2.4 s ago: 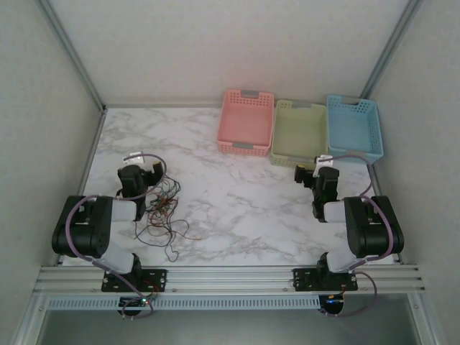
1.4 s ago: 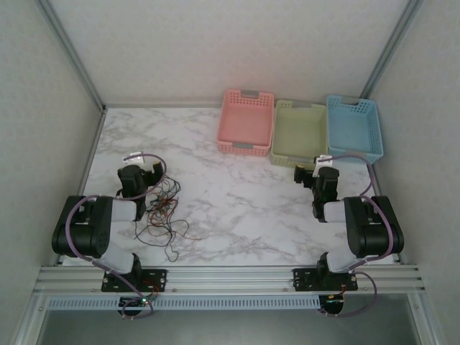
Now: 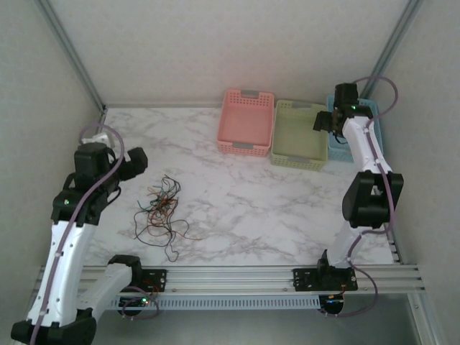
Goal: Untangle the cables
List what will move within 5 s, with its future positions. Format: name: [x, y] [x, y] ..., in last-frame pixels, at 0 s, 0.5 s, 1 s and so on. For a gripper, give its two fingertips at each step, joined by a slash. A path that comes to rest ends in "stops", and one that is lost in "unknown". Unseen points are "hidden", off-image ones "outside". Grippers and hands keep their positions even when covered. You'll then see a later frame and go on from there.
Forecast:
pink plastic basket: [246, 122] [246, 122] [246, 122] [246, 122] [238, 122] [219, 124] [198, 125] [185, 126] stops
green plastic basket: [300, 134] [300, 134] [299, 134] [299, 134] [290, 134] [271, 133] [251, 133] [239, 134] stops
blue plastic basket: [354, 129] [354, 129] [353, 129] [353, 129] [344, 128] [324, 126] [304, 124] [291, 123] stops
multicolored cable tangle: [162, 211] [162, 211] [162, 211] [162, 211] [162, 211] [162, 211] [162, 211] [162, 211] [162, 211] [162, 211] [190, 216]
long black cable: [162, 224] [162, 224] [162, 224] [162, 224] [162, 224] [162, 224] [162, 224] [162, 224] [162, 224] [162, 224] [181, 229]
short dark cable: [160, 208] [160, 208] [160, 208] [160, 208] [160, 208] [160, 208] [160, 208] [160, 208] [160, 208] [160, 208] [190, 211]
thin red-orange cable: [169, 219] [169, 219] [169, 219] [169, 219] [169, 219] [169, 219] [169, 219] [169, 219] [169, 219] [169, 219] [188, 225]
robot's left gripper: [109, 163]/[139, 153] [113, 183]/[142, 174] [112, 183]/[141, 175] [113, 183]/[142, 175] [113, 183]/[142, 175] [113, 183]/[142, 175] [113, 183]/[142, 175] [113, 184]/[142, 176] [126, 188]/[152, 176] [140, 207]/[161, 194] [190, 203]/[211, 202]
robot's right gripper: [322, 126]/[345, 133] [322, 125]/[341, 128] [322, 135]/[335, 137] [325, 139]/[328, 140] [321, 139]/[321, 139] [296, 137]/[297, 137] [275, 135]/[275, 135] [258, 134]/[268, 135] [257, 117]/[276, 119] [271, 144]/[290, 145] [272, 147]/[290, 149]

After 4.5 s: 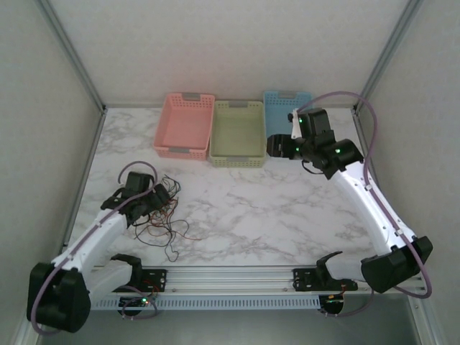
multicolored cable tangle: [162, 211] [190, 216] [235, 203] stops
long black cable: [162, 224] [181, 229] [226, 213] [226, 211] [226, 211] [226, 211] [226, 211] [226, 211] [225, 211] [221, 205] [217, 192]
short dark cable: [160, 208] [190, 211] [234, 200] [234, 198] [234, 198] [234, 198] [234, 198] [234, 198] [234, 198] [234, 199] [231, 202]
thin red-orange cable: [169, 219] [188, 225] [231, 213] [230, 213] [230, 213] [230, 213] [230, 213] [230, 213] [230, 213] [230, 213] [227, 215]
robot's left gripper: [141, 207]/[162, 194] [191, 203]/[212, 202] [244, 192]/[262, 195] [187, 173]/[209, 171] [137, 170]/[166, 167] [132, 182]/[162, 184] [124, 185]/[155, 186] stops
robot's right gripper: [271, 145]/[290, 145] [272, 147]/[290, 149] [274, 151]/[293, 153] [270, 156]/[286, 157] [218, 225]/[229, 221] [209, 231]/[217, 222] [214, 237]/[219, 227] [216, 238]/[219, 231] [214, 234]/[214, 234] [209, 226]/[209, 226] [221, 176]/[221, 176]

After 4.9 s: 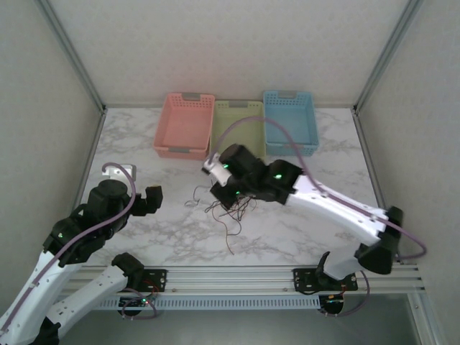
multicolored cable tangle: [234, 201] [233, 204] [233, 205] [233, 205] [233, 205] [235, 196] [238, 191] stops
long black cable: [214, 196] [227, 178] [235, 169] [240, 168] [242, 167] [273, 150] [299, 138] [306, 141] [298, 150] [293, 157] [289, 163]
short dark cable: [231, 201] [231, 204] [231, 204] [231, 204] [231, 204] [219, 195] [192, 189] [167, 178] [174, 155] [177, 135] [184, 121]
thin red-orange cable: [228, 214] [222, 218] [220, 219] [219, 219] [219, 219] [221, 214] [224, 208] [226, 203] stops
robot's left gripper: [124, 185]/[155, 186] [154, 186]/[180, 190] [200, 191]/[221, 199] [220, 189]/[235, 202] [227, 199]/[233, 204] [217, 194]/[217, 194] [173, 174]/[173, 174] [157, 169]/[157, 169] [174, 127]/[174, 127] [184, 93]/[184, 93] [183, 113]/[193, 112]
robot's right gripper: [214, 191]/[214, 190] [229, 156]/[229, 156] [238, 148]/[238, 148] [246, 149]/[247, 149] [250, 149]/[250, 149] [271, 134]/[271, 134] [346, 109]/[346, 109] [337, 107]/[337, 107] [310, 133]/[310, 133] [307, 144]/[307, 144] [308, 146]/[308, 146]

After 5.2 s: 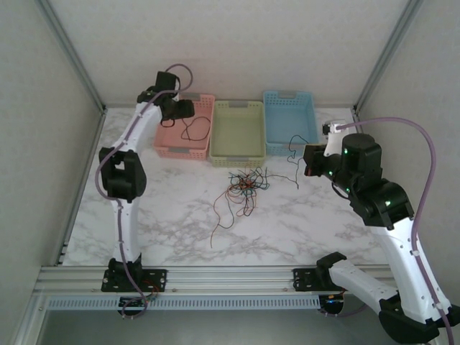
long black cable: [290, 163] [279, 153] [275, 140] [274, 125] [273, 111] [267, 97] [251, 82] [236, 78] [232, 86] [227, 89] [225, 99]
robot's left gripper: [180, 114]/[195, 113] [132, 100]/[162, 93] [178, 176]/[200, 177] [194, 182]/[214, 186] [189, 166]/[209, 178] [198, 159]/[219, 170] [193, 164]/[215, 172] [224, 106]/[245, 126] [235, 112]/[246, 126] [243, 114]/[252, 126] [233, 106]/[246, 117]
robot's right gripper: [307, 147]/[307, 147] [295, 146]/[295, 146] [294, 102]/[294, 102] [292, 58]/[292, 58] [290, 62]/[290, 62] [290, 60]/[290, 60] [261, 35]/[261, 35] [243, 49]/[243, 49] [238, 55]/[238, 55] [236, 59]/[236, 59] [235, 63]/[235, 63]

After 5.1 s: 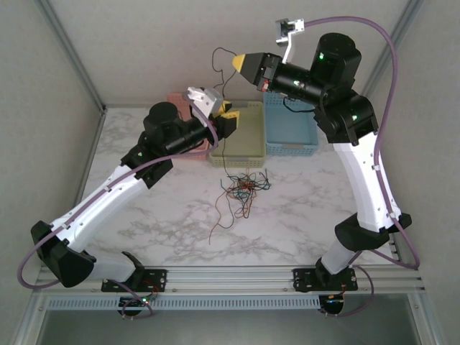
long black cable: [224, 102] [224, 111] [191, 87] [194, 73] [188, 107] [185, 114] [183, 114] [181, 114] [183, 133] [186, 141] [187, 141]
robot's left gripper: [236, 108]/[244, 116] [227, 118]/[227, 118] [182, 59]/[183, 59] [189, 52]/[189, 52] [182, 85]/[183, 85] [163, 50]/[163, 50] [171, 58]/[171, 58] [179, 70]/[179, 70] [172, 93]/[194, 94] [136, 117]/[165, 114] [151, 168]/[174, 164]
robot's right gripper: [235, 63]/[235, 63] [238, 67]/[253, 70] [257, 126]/[283, 127] [268, 149]/[292, 148] [270, 159]/[294, 158] [269, 159]/[292, 159] [265, 157]/[289, 157] [266, 159]/[289, 159] [266, 163]/[289, 163] [263, 178]/[279, 179] [258, 182]/[268, 183]

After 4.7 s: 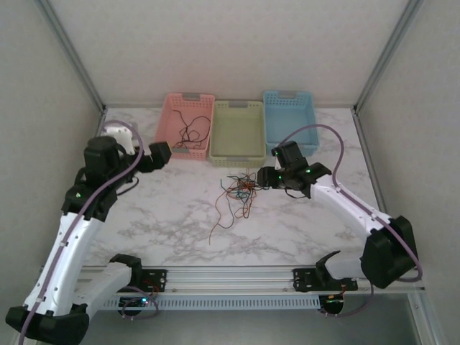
multicolored cable tangle: [242, 193] [242, 193] [242, 193] [242, 193] [242, 193] [241, 194] [237, 194] [229, 189] [226, 183] stops
thin red-orange cable: [226, 202] [226, 202] [226, 202] [226, 202] [226, 202] [225, 202] [222, 203] [216, 197] [216, 189] [217, 188] [205, 187]
robot's left gripper: [142, 148]/[168, 144] [154, 174]/[175, 168] [155, 177]/[176, 172] [154, 179]/[175, 173] [154, 179]/[175, 174] [154, 180]/[175, 174] [153, 180]/[175, 174] [162, 181]/[179, 178] [191, 200]/[205, 199] [198, 195]/[210, 196] [196, 189]/[196, 189]
robot's right gripper: [261, 178]/[275, 179] [251, 184]/[260, 185] [235, 195]/[243, 194] [234, 190]/[239, 189] [236, 190]/[241, 189] [236, 192]/[241, 191] [237, 193]/[237, 193] [232, 180]/[232, 180] stops

